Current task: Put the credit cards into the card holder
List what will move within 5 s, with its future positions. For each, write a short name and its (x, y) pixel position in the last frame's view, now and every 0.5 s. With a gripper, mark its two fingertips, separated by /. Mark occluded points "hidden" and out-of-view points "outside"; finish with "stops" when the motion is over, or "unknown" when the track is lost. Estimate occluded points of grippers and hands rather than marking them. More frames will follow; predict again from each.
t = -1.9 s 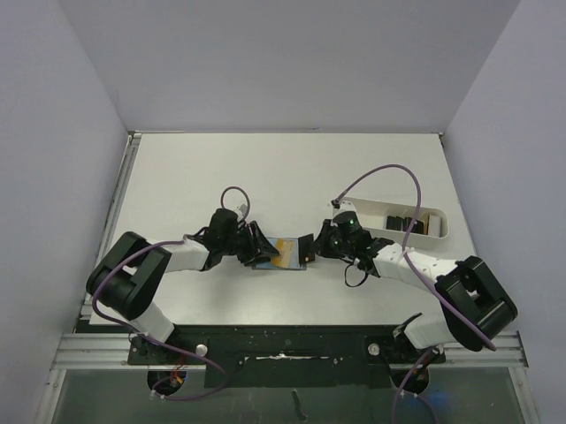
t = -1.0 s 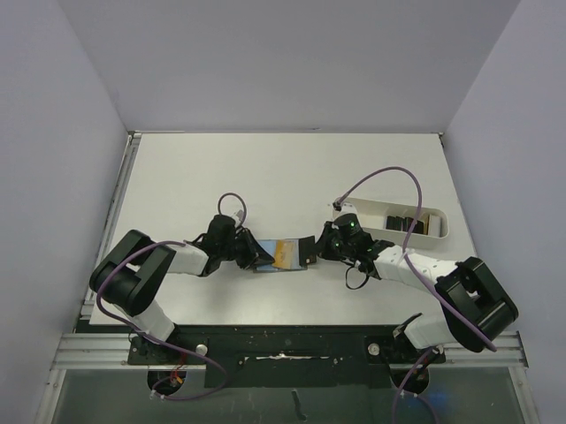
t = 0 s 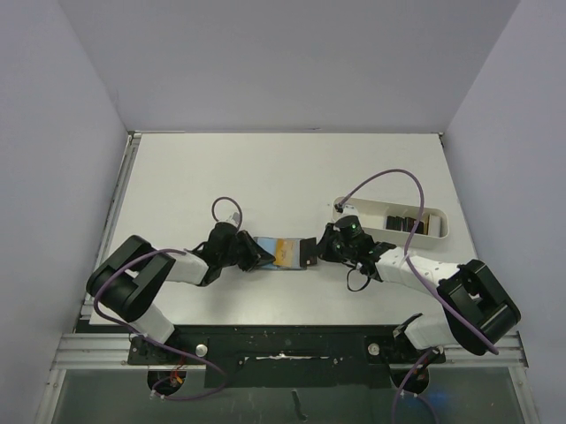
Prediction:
grey card holder: (280, 254) (280, 253) (280, 253) (280, 254) (280, 254) (280, 254) (280, 254) (285, 251) (289, 251) stops
black credit card: (308, 252) (309, 254) (312, 255) (314, 256) (314, 256) (314, 256) (314, 256) (316, 256) (323, 254) (326, 241) (303, 246)
gold credit card: (284, 253) (284, 252) (286, 253) (287, 254) (287, 254) (288, 254) (288, 254) (295, 251) (302, 251) stops
robot's left gripper: (275, 258)/(275, 258) (275, 258)/(275, 258) (272, 250)/(278, 247) (277, 249)/(284, 245) (286, 248)/(289, 246) (282, 247)/(282, 247) (274, 246)/(274, 246) (285, 250)/(285, 250) (292, 254)/(292, 254) (280, 251)/(282, 250) (265, 249)/(266, 249)
robot's right gripper: (315, 251)/(315, 251) (314, 253)/(314, 253) (317, 253)/(317, 253) (320, 254)/(320, 254) (320, 255)/(320, 255) (320, 254)/(320, 254) (320, 254)/(320, 254) (320, 254)/(320, 254) (332, 253)/(332, 253) (329, 239)/(329, 239) (308, 244)/(308, 244)

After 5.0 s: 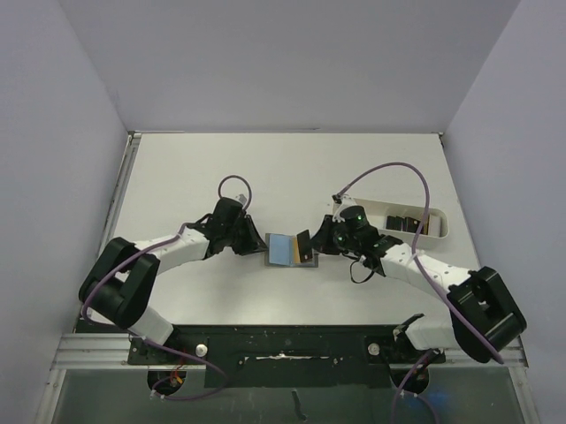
black credit card: (304, 246) (295, 248) (297, 248) (299, 247) (299, 244) (297, 249) (296, 248) (294, 250) stops
robot's right gripper: (309, 244)/(309, 244) (300, 246)/(300, 246) (303, 246)/(303, 246) (303, 246)/(303, 246) (305, 241)/(305, 241) (301, 247)/(301, 247) (302, 244)/(302, 244) (301, 249)/(301, 249) (303, 248)/(303, 248) (299, 246)/(299, 246) (296, 247)/(296, 247)

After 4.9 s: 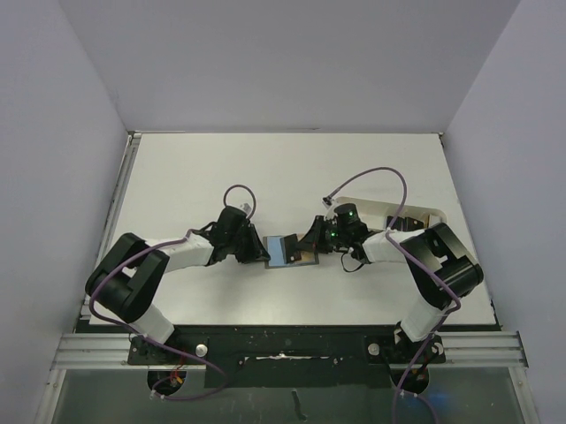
grey card holder: (291, 251) (292, 251) (293, 251) (294, 252) (294, 252) (294, 253) (294, 253) (293, 252) (286, 253) (274, 258) (263, 265)
black credit card: (291, 248) (289, 249) (288, 251) (286, 252) (282, 254) (281, 254) (281, 254) (281, 254) (273, 254) (260, 257) (250, 262)
gold credit card: (305, 249) (306, 249) (306, 248) (306, 247) (305, 248) (305, 248) (305, 248) (304, 248) (293, 252) (280, 259) (270, 268)
robot's left gripper: (269, 258)/(270, 258) (271, 259)/(272, 259) (272, 261)/(273, 260) (264, 258)/(269, 255) (266, 262)/(272, 258) (269, 262)/(274, 259) (266, 260)/(272, 256) (268, 256)/(274, 251) (273, 251)/(273, 251) (252, 251)/(252, 251) (245, 261)/(245, 261)
robot's right gripper: (297, 247)/(297, 247) (295, 247)/(298, 248) (287, 249)/(291, 249) (287, 250)/(295, 250) (284, 252)/(287, 252) (282, 254)/(290, 253) (304, 234)/(318, 235) (309, 245)/(320, 245) (299, 255)/(310, 254) (294, 263)/(306, 258) (286, 269)/(291, 258)

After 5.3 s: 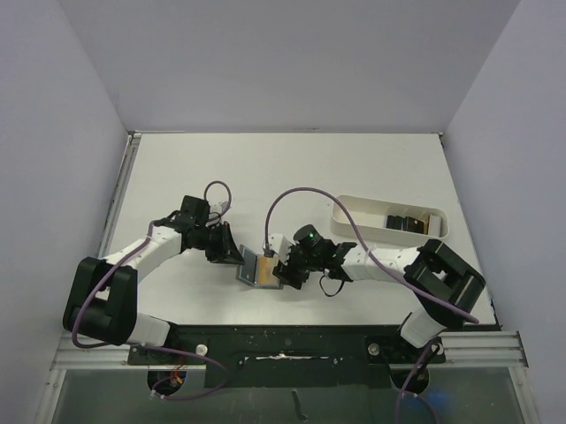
robot's left gripper: (244, 262)/(244, 262) (243, 261)/(243, 261) (237, 263)/(237, 263) (232, 259)/(232, 259) (249, 262)/(252, 259) (263, 266)/(266, 264) (263, 263)/(265, 261) (253, 258)/(259, 255) (246, 261)/(253, 258) (249, 266)/(254, 264) (256, 266)/(260, 264)
robot's right gripper: (282, 279)/(285, 266) (278, 273)/(279, 269) (279, 269)/(279, 268) (271, 267)/(272, 265) (273, 271)/(273, 269) (274, 276)/(275, 273) (276, 276)/(277, 271) (273, 267)/(277, 259) (280, 260)/(290, 257) (274, 263)/(284, 263) (272, 267)/(280, 269)

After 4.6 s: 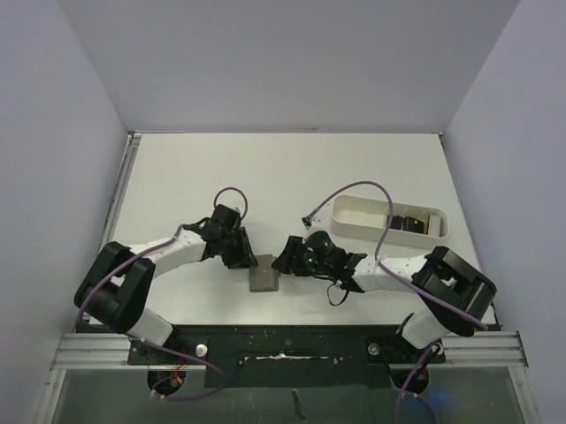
grey card holder: (264, 273) (267, 273) (271, 274) (278, 277) (284, 279) (287, 280) (288, 281) stops
robot's left gripper: (251, 266)/(256, 264) (257, 265)/(261, 264) (260, 266)/(263, 264) (263, 273)/(267, 270) (269, 278)/(271, 276) (270, 278)/(273, 276) (272, 278)/(275, 276) (277, 268)/(280, 267) (282, 272)/(284, 271) stops
robot's right gripper: (274, 265)/(282, 266) (272, 268)/(279, 269) (275, 270)/(280, 271) (281, 271)/(285, 272) (286, 270)/(293, 271) (288, 274)/(294, 274) (286, 273)/(290, 273) (292, 270)/(296, 271) (294, 275)/(297, 276) (292, 275)/(294, 275) (298, 273)/(301, 273)

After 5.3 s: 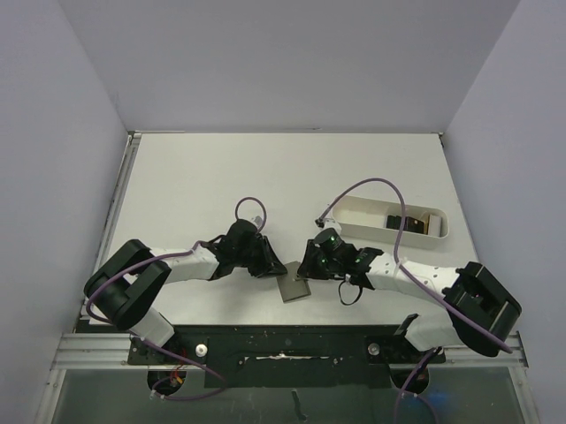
robot's left gripper: (284, 272)/(286, 271) (284, 272)/(286, 271) (284, 272)/(286, 271) (284, 272)/(286, 271) (285, 272)/(287, 271) (285, 272)/(287, 271) (286, 272)/(288, 271) (269, 260)/(278, 257) (238, 220)/(257, 217) (224, 227)/(243, 228) (231, 237)/(250, 237)
robot's right gripper: (299, 272)/(303, 272) (296, 274)/(299, 274) (292, 275)/(295, 276) (293, 276)/(294, 276) (293, 279)/(294, 279) (293, 281)/(294, 281) (293, 280)/(294, 280) (298, 282)/(309, 281) (299, 242)/(329, 242) (327, 233)/(358, 237) (341, 238)/(369, 245)

